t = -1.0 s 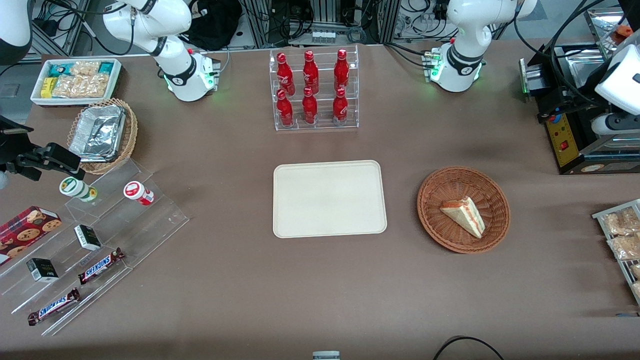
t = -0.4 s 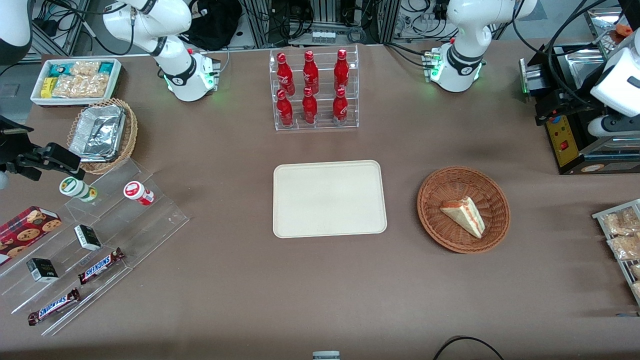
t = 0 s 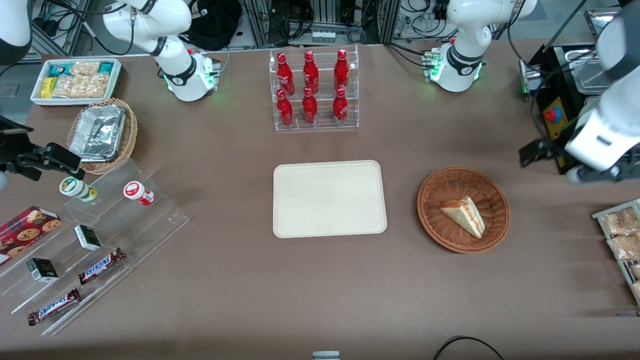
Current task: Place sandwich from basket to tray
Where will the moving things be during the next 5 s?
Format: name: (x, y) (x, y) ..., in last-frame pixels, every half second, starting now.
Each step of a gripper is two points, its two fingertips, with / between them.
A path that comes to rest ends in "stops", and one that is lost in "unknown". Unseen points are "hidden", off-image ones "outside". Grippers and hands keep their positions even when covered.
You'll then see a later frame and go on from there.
triangular sandwich: (464, 215) (464, 215) (464, 215) (464, 215) (464, 215) (464, 215) (465, 215) (474, 212) (445, 196) (386, 188) (344, 191)
gripper: (523, 164)/(562, 161) (491, 197)/(522, 191) (471, 208)/(495, 195) (462, 213)/(482, 197) (460, 218)/(477, 199) (458, 219)/(472, 199) (460, 216)/(467, 206) (471, 209)/(476, 203) (440, 185)/(447, 180) (382, 171)/(387, 171) (345, 175)/(349, 175)

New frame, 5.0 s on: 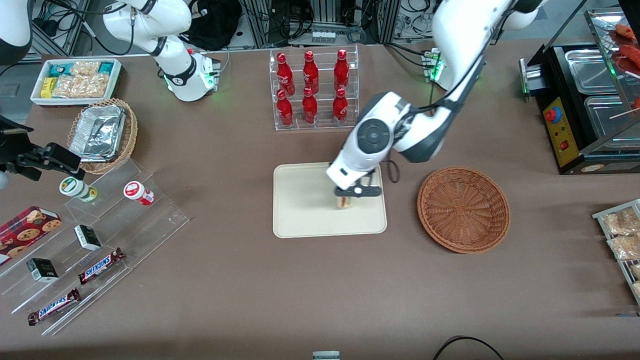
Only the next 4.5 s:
triangular sandwich: (344, 191) (330, 194) stops
gripper: (345, 175)/(349, 175) (329, 179)/(333, 179) (328, 186)/(334, 185) (318, 188)/(339, 186) (342, 169)/(373, 161) (423, 149)/(458, 135) (504, 135)/(542, 123) (527, 116)/(569, 109) (527, 118)/(571, 114) (530, 137)/(575, 133)

